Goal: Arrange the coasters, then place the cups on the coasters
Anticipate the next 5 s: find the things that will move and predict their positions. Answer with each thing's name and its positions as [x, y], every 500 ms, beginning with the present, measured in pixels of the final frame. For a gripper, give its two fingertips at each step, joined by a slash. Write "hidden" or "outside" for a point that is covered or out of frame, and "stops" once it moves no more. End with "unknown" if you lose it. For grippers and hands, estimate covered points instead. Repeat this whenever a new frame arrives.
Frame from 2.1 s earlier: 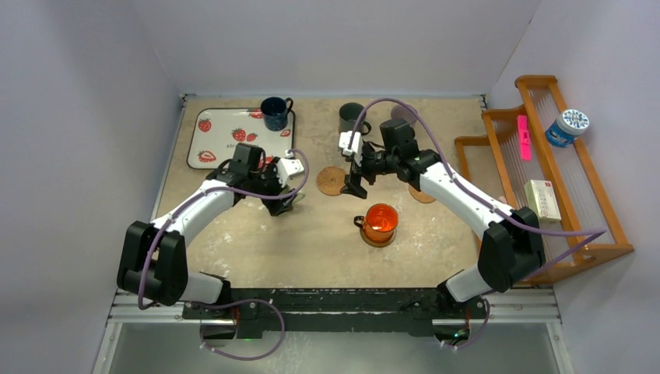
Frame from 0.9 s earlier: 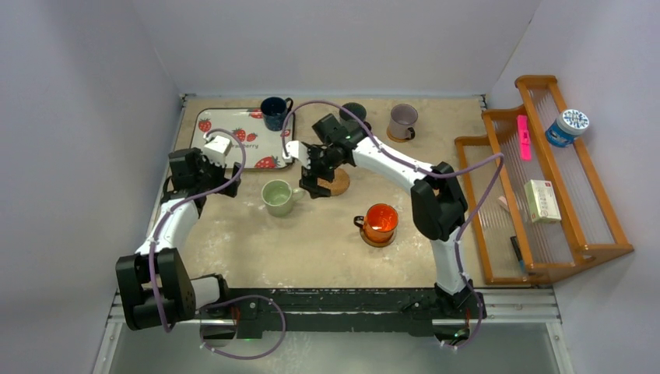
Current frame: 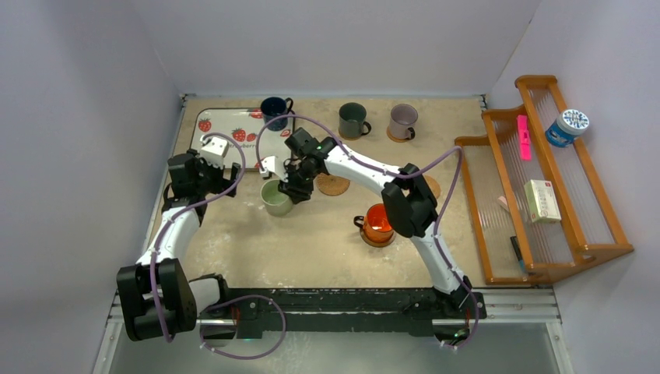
light green mug: [277, 197] [277, 198] [284, 187] [296, 167] [307, 150] [311, 148] [331, 145] [355, 141] [376, 142] [397, 145] [414, 157]
robot's right gripper: [294, 203]/[293, 194] [293, 200]/[292, 196] [294, 195]/[294, 192] [301, 171]/[302, 168] [323, 158]/[324, 155] [326, 156]/[328, 153] [347, 155]/[349, 152] [370, 153]/[373, 150] [384, 158]/[387, 156] [405, 157]/[408, 155] [421, 173]/[424, 172]

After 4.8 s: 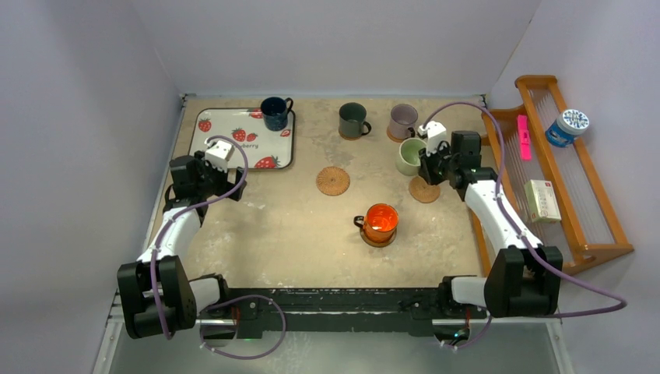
light green mug: [412, 156] [417, 158] [422, 161] [425, 164] [426, 170] [428, 174] [429, 176] stops
robot's right gripper: [420, 171]/[423, 169] [426, 174]/[429, 173] [429, 175]/[432, 174] [430, 179]/[433, 178] [433, 186]/[436, 185] [436, 188]/[439, 186] stops

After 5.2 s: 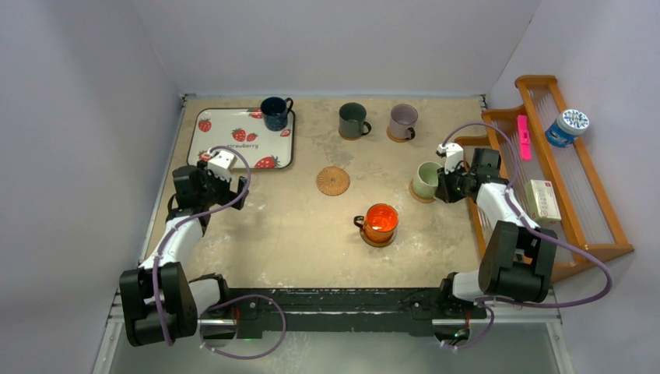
robot's left gripper: [221, 179]/[248, 191] [222, 180]/[248, 191] [222, 180]/[248, 191] [222, 180]/[248, 191] [222, 179]/[248, 191] [215, 157]/[243, 170] [242, 111]/[268, 127] [273, 86]/[295, 103] [285, 94]/[304, 111] [286, 95]/[305, 113] [291, 98]/[309, 116]
robot's right gripper: [436, 193]/[439, 192] [436, 193]/[439, 192] [435, 193]/[441, 190] [428, 195]/[451, 183] stops

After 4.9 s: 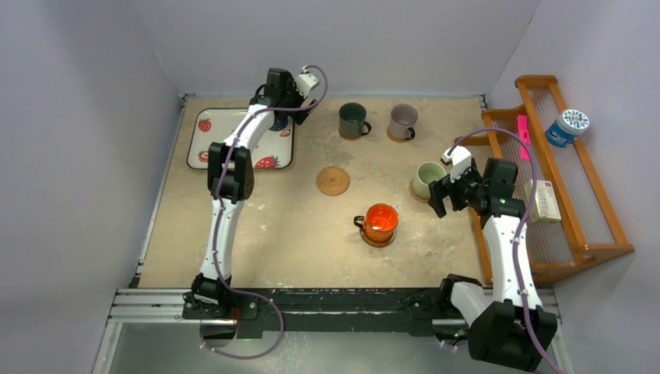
dark blue mug: [277, 115] [276, 117] [276, 118] [277, 118] [277, 118] [277, 119] [275, 122] [270, 124] [263, 125] stops
robot's left gripper: [291, 98]/[309, 116] [293, 103]/[310, 121] [292, 107]/[309, 125] [293, 108]/[309, 125] [295, 104]/[312, 122] [296, 111]/[312, 129] [289, 125]/[305, 143] [279, 134]/[296, 152] [255, 139]/[274, 153] [243, 132]/[264, 146] [230, 124]/[252, 136]

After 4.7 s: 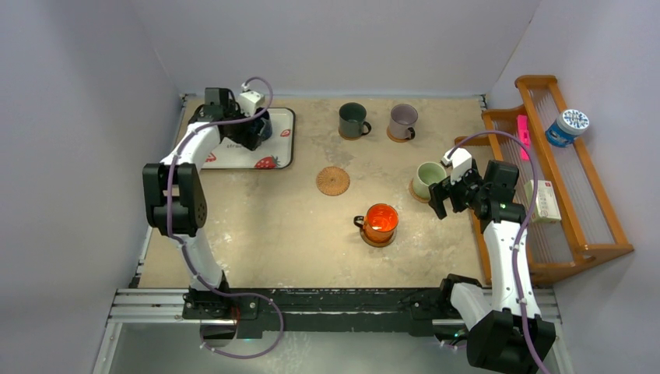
dark blue mug: [260, 125] [259, 124] [259, 124] [259, 124] [260, 123] [260, 122] [262, 119] [274, 122] [288, 128] [305, 138] [319, 151]
robot's left gripper: [239, 129]/[261, 142] [230, 122]/[251, 134] [236, 123]/[255, 134] [242, 126]/[255, 133] [247, 129]/[254, 132] [250, 129]/[253, 131] [252, 127]/[255, 129] [256, 121]/[259, 123] [282, 136]/[284, 139] [292, 144]/[295, 147] [308, 157]/[310, 160]

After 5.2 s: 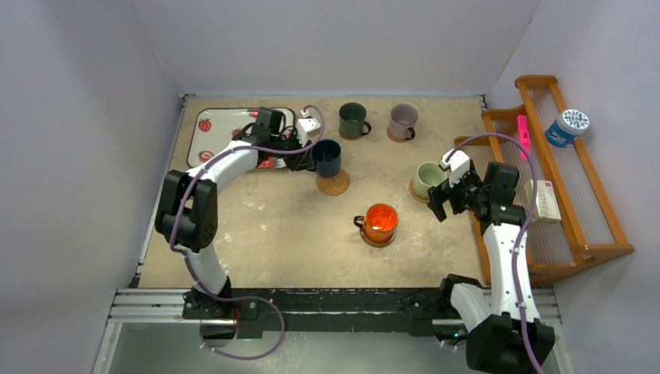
dark blue mug: [326, 158] [328, 165] [329, 168] [328, 169] [327, 169] [329, 169] stops
robot's left gripper: [313, 162]/[315, 165] [317, 168]/[319, 171] [316, 172]/[318, 175] [316, 172]/[318, 175] [313, 174]/[316, 177] [315, 172]/[318, 175] [319, 174]/[321, 177] stops

